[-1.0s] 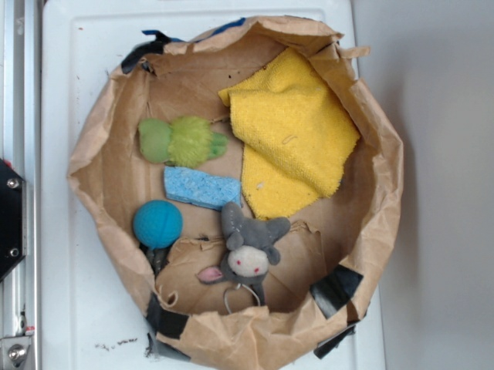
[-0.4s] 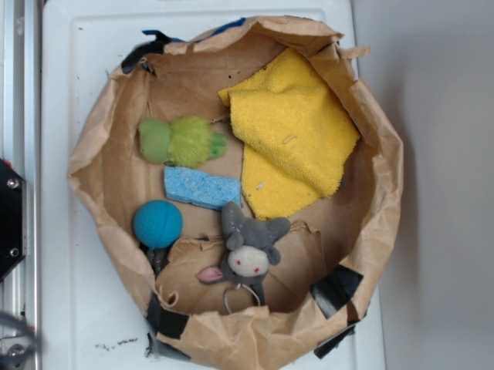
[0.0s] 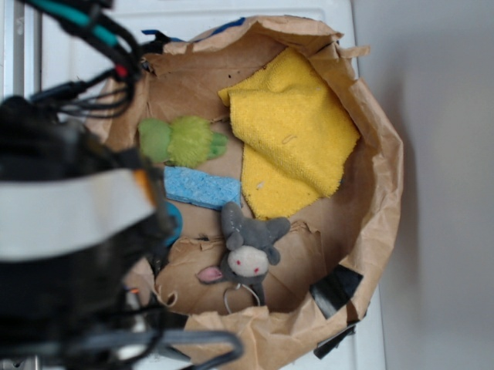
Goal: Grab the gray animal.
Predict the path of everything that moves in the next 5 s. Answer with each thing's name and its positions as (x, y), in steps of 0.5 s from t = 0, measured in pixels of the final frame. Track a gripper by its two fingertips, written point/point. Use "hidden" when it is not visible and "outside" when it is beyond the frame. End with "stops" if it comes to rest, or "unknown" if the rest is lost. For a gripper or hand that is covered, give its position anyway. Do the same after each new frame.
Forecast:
robot's right gripper: (105, 198)/(134, 317) (168, 192)/(240, 276) (179, 176)/(260, 235) (180, 175)/(261, 234) (203, 176)/(270, 225) (210, 204)/(275, 245) (227, 250)/(296, 285) (223, 250)/(287, 283) (220, 247)/(273, 276) (205, 215)/(249, 247) (192, 165)/(224, 216)

